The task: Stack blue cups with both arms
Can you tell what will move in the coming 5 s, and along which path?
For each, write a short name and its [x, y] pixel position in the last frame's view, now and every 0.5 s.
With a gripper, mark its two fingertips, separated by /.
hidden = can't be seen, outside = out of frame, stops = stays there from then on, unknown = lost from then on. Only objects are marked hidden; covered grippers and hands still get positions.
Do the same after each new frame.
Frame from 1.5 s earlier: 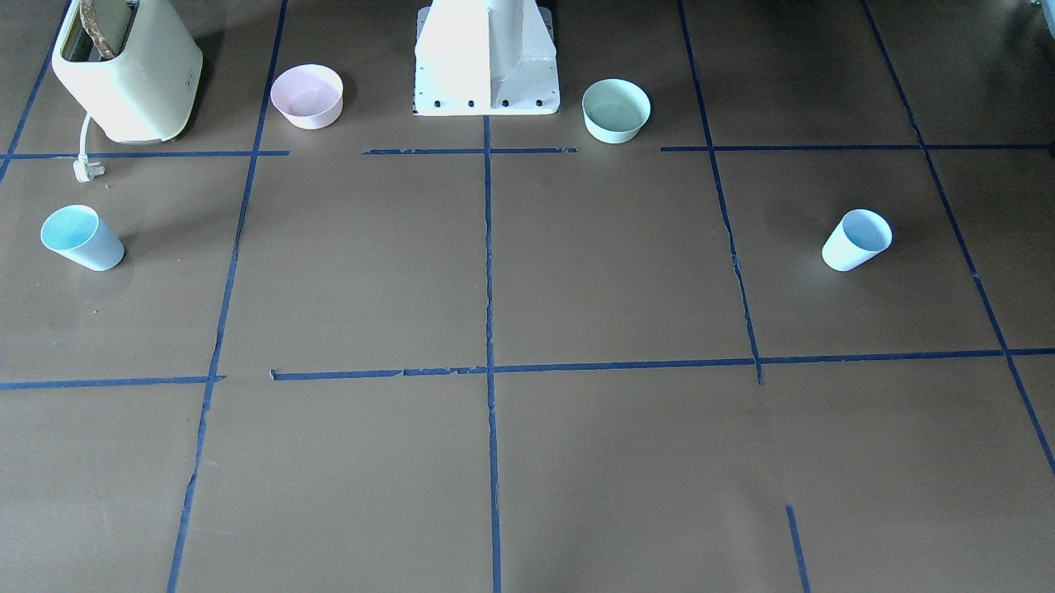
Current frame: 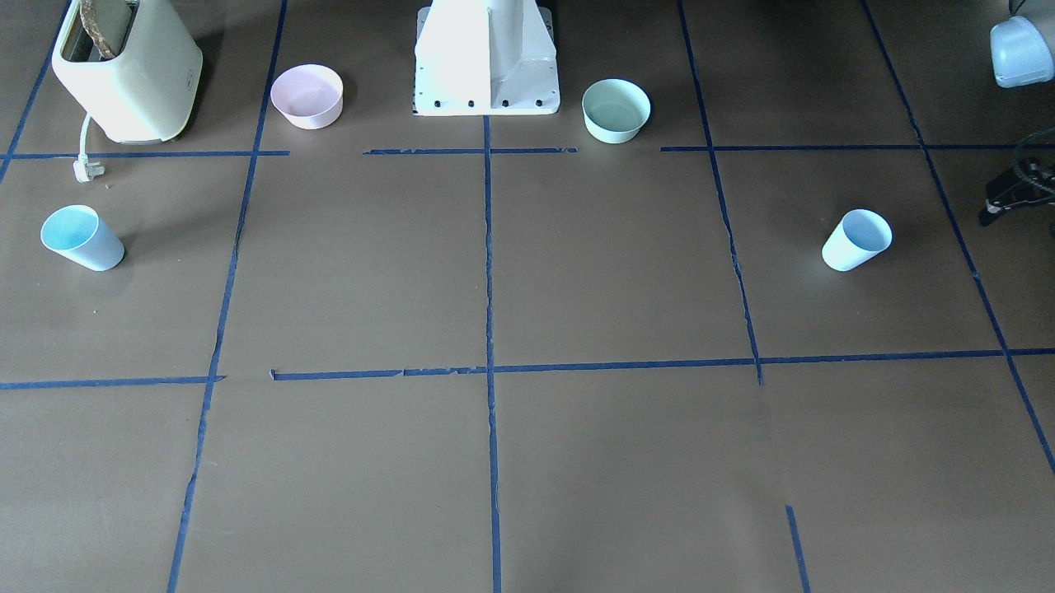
light blue cup: [857, 241] [857, 241] [857, 241] [845, 243] [787, 255] [729, 267] [577, 260] [501, 252] stops
right gripper: [983, 224]/[1048, 231] [943, 228]/[993, 233] [903, 232]/[937, 235] [860, 238]/[881, 240] [803, 249]/[821, 252] [747, 260]/[762, 265] [589, 252]/[601, 259] [534, 241]/[553, 247] [574, 235]/[608, 236] [600, 231]/[643, 229] outside

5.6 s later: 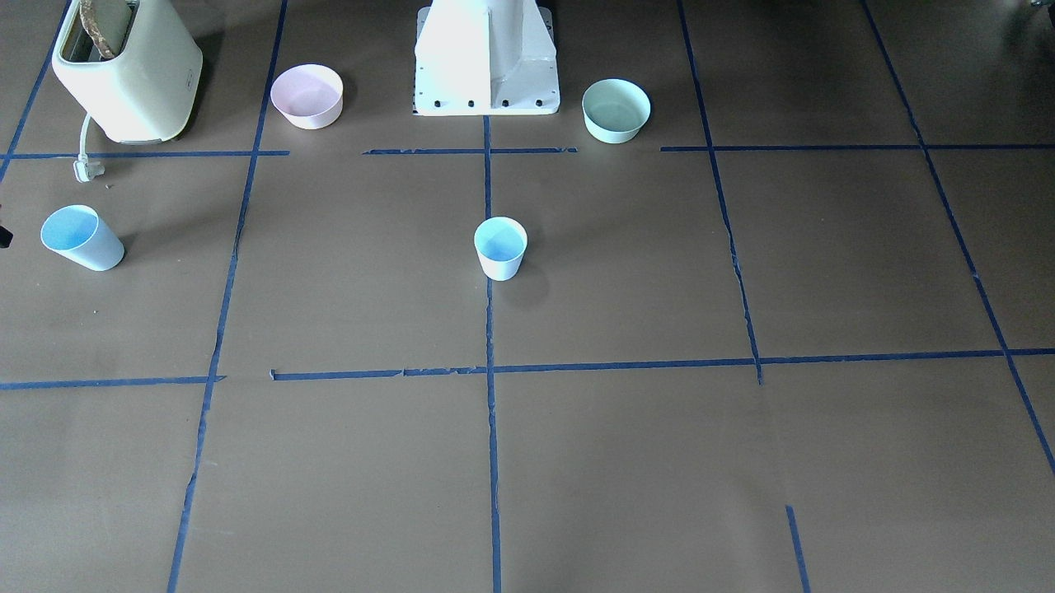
light blue cup: [82, 237] [82, 237] [82, 237] [121, 240] [200, 246] [278, 252] [367, 240] [457, 228] [502, 228] [500, 240] [499, 242]
left gripper: [7, 245]/[0, 250] [34, 242]/[11, 248] [61, 239]/[22, 245] [110, 241]/[71, 245] [183, 248]/[156, 249] [257, 255]/[242, 252] [347, 238]/[334, 238] [437, 220]/[426, 225] [485, 216]/[462, 218] [490, 226]/[439, 220] [326, 282]/[251, 285]

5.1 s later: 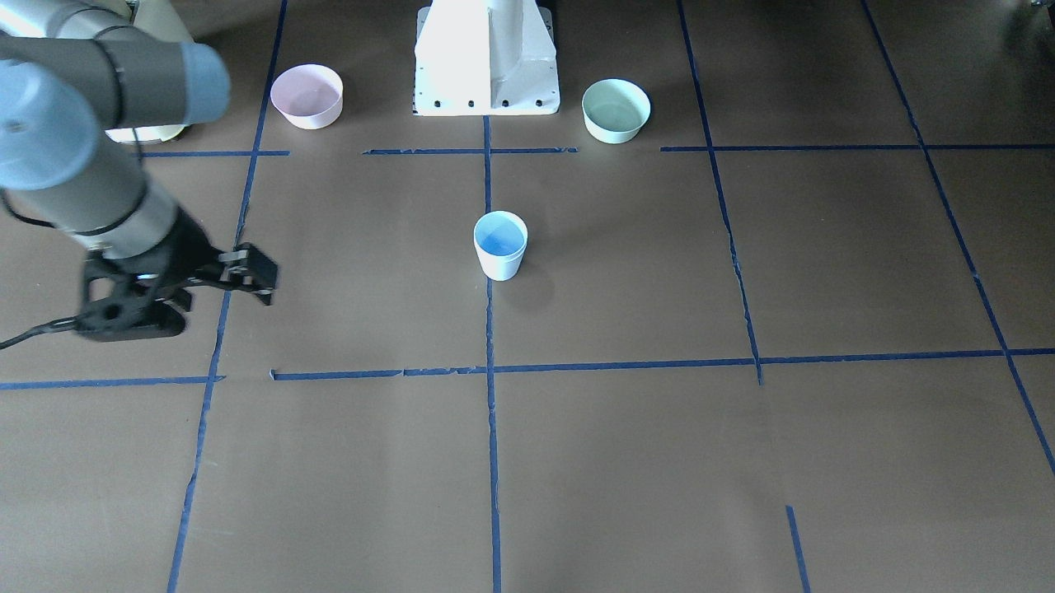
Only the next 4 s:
left gripper: [267, 301]/[185, 308] [23, 293]/[0, 300] outside outside outside outside outside outside outside

